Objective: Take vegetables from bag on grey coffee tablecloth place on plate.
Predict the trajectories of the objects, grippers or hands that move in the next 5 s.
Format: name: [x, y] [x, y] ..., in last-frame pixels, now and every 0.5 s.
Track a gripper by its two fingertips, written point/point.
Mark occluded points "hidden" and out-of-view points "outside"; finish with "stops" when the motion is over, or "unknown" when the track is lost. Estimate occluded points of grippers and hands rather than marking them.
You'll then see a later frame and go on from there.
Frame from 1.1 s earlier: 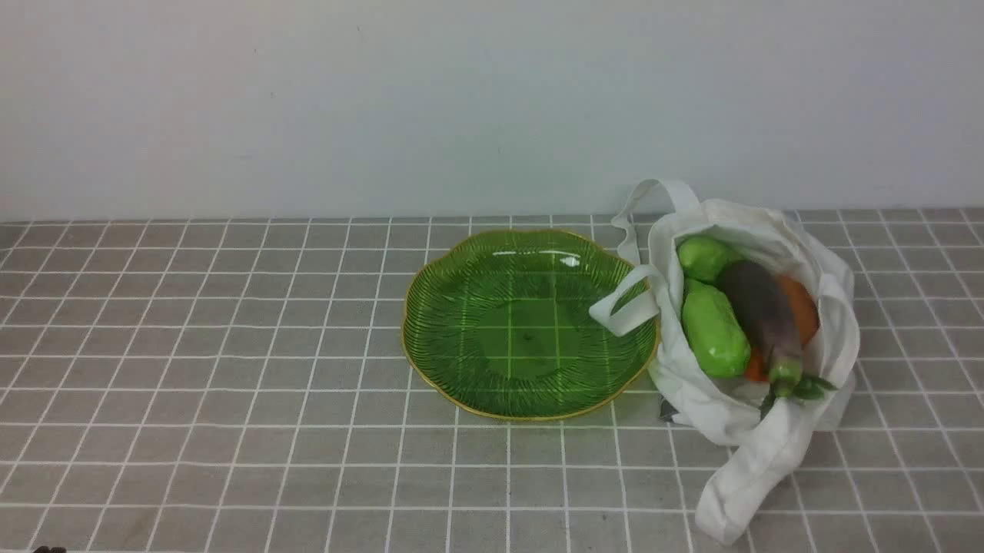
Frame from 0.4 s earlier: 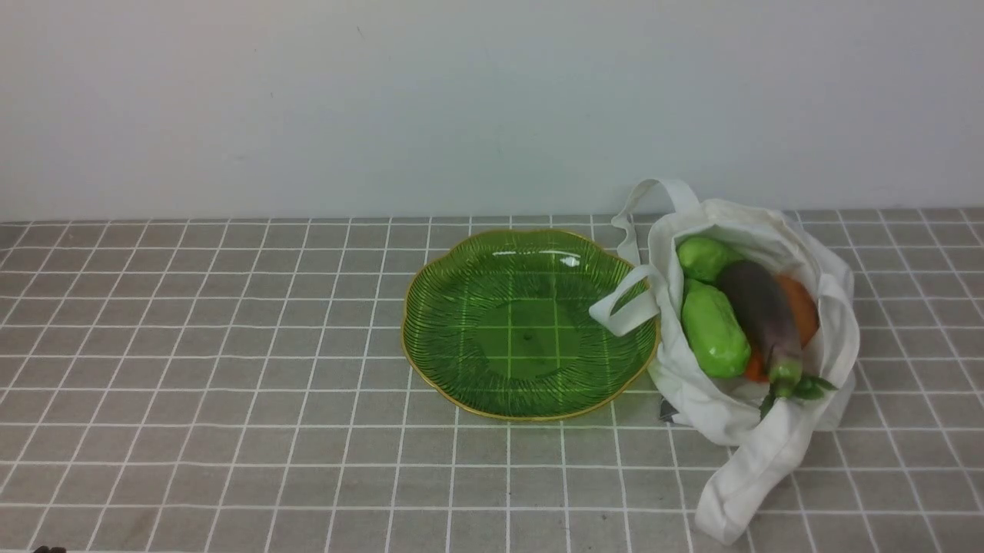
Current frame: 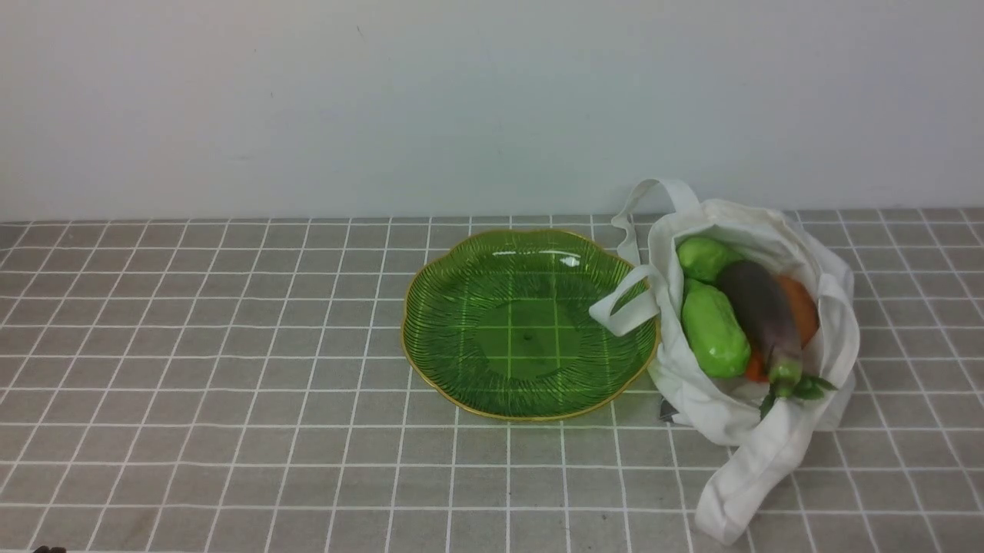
purple eggplant: [764, 320] [764, 320] [764, 320] [764, 320] [764, 320] [764, 320] [769, 319] [795, 224] [750, 185] [631, 266] [552, 320]
robot's right gripper: outside outside outside outside [804, 317]/[813, 317] [748, 288]/[785, 285] [746, 312]/[793, 307] [793, 240]/[838, 233] [617, 180]/[657, 180] [537, 298]/[574, 291] [552, 131]/[617, 114]

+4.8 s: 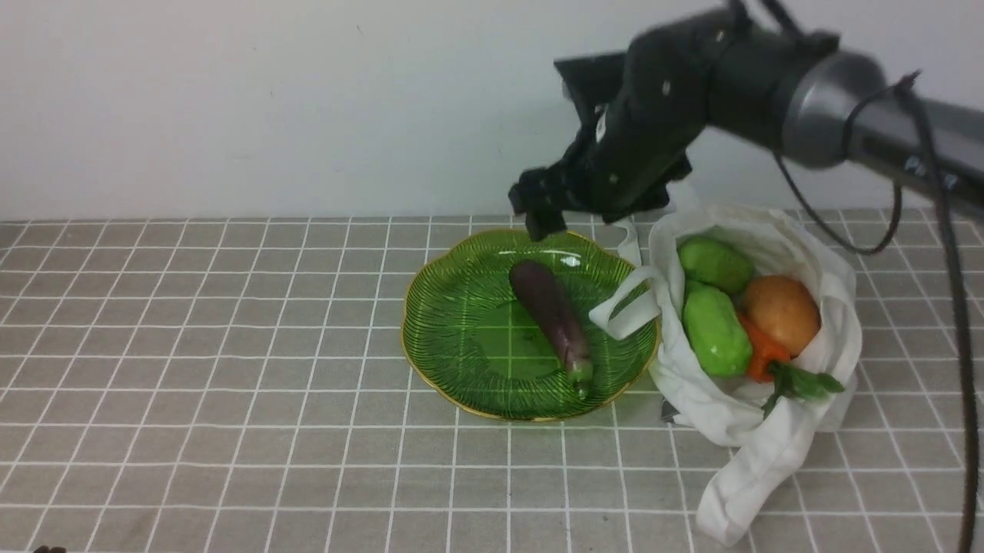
robot's right gripper: [534, 231]/[598, 218] outside outside outside outside outside outside outside outside stops

